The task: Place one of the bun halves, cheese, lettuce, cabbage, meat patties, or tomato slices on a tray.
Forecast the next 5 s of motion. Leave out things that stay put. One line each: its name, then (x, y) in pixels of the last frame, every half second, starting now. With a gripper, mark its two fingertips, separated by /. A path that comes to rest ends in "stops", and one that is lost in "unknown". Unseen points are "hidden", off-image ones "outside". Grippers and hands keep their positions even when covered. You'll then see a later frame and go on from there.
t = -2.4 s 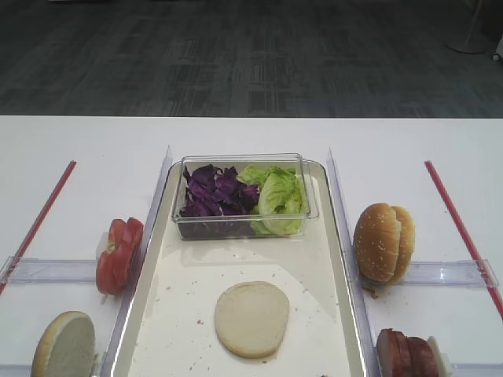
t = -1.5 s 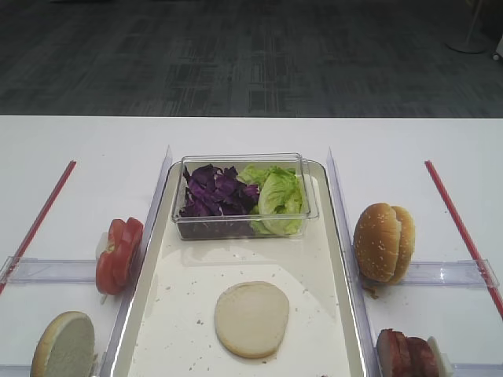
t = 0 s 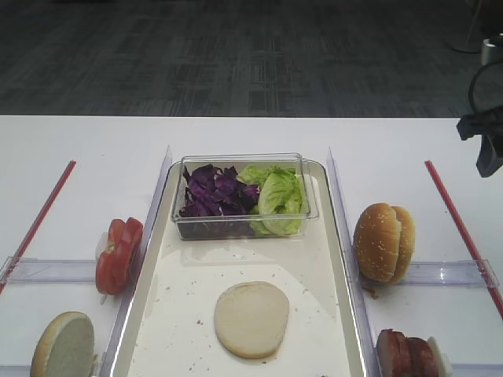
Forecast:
black robot gripper: (483, 177)/(501, 177) (469, 171)/(501, 171) (460, 166)/(500, 166) (417, 166)/(456, 166) (348, 163)/(385, 164) (303, 168)/(340, 168) (278, 176)/(314, 176) (269, 185)/(305, 186) (260, 195)/(297, 196) (254, 203)/(289, 204) (257, 207)/(284, 207)

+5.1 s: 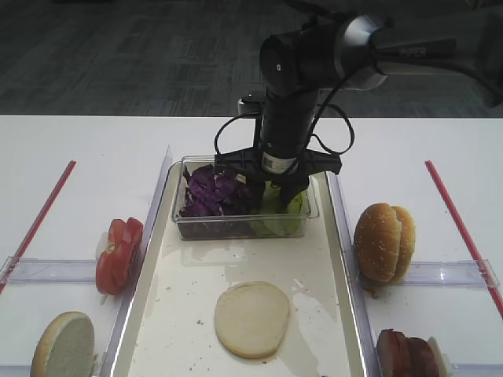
black robot gripper: (258, 207)/(283, 208) (261, 207)/(279, 208) (264, 208)/(277, 209) (267, 212)/(275, 212) (262, 214)/(280, 214) (256, 213)/(284, 214) (259, 214)/(283, 214) (264, 215)/(280, 215) (268, 215)/(276, 215) (267, 205)/(274, 205) (266, 194)/(271, 194)

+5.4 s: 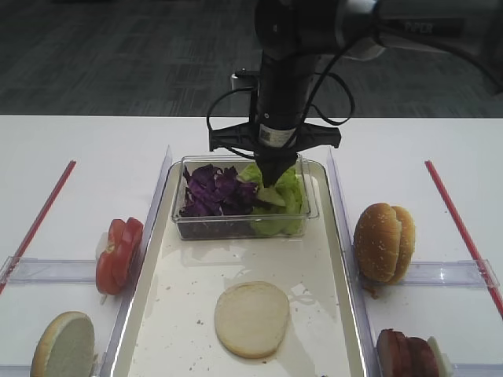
green lettuce leaf: (271, 194) (269, 186) (268, 175) (265, 163) (253, 159) (234, 167) (251, 180) (240, 227) (234, 256) (240, 271) (248, 285)
black robot gripper: (265, 187)/(270, 187) (262, 174)/(267, 174) (261, 160)/(266, 160) (260, 146)/(265, 146) (247, 142)/(252, 142) (226, 149)/(232, 149) (241, 163)/(248, 163) (227, 209)/(234, 209) (223, 238)/(230, 238) (230, 256)/(237, 255) (237, 272)/(244, 272)

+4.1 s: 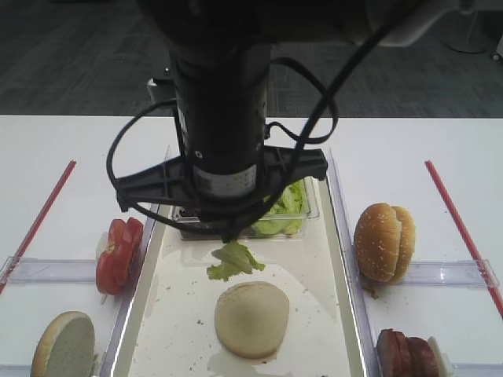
green lettuce leaf: (234, 261) (242, 275) (250, 289) (253, 291) (252, 299) (252, 307) (254, 316) (255, 320) stops
black robot gripper: (224, 243)/(231, 243) (231, 260)/(238, 259) (239, 276)/(246, 276) (241, 280)/(248, 280) (240, 293)/(247, 291) (241, 302)/(248, 300) (239, 307)/(254, 303) (237, 308)/(259, 300) (224, 290)/(256, 282) (202, 257)/(250, 250) (180, 225)/(244, 218)

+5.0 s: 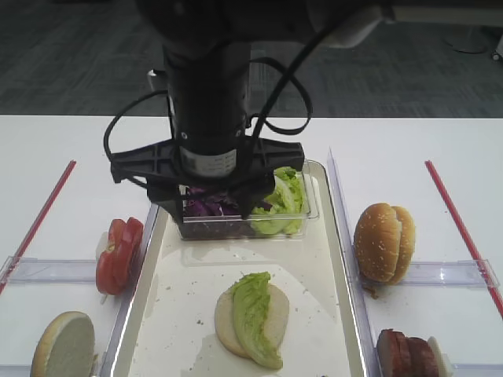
black robot gripper: (180, 225)/(244, 218) (195, 207)/(257, 204) (223, 186)/(282, 185) (295, 154)/(349, 153) (382, 130)/(435, 130) (428, 124)/(482, 126) (441, 124)/(496, 126) (455, 133)/(500, 134) (491, 155)/(501, 158) outside outside

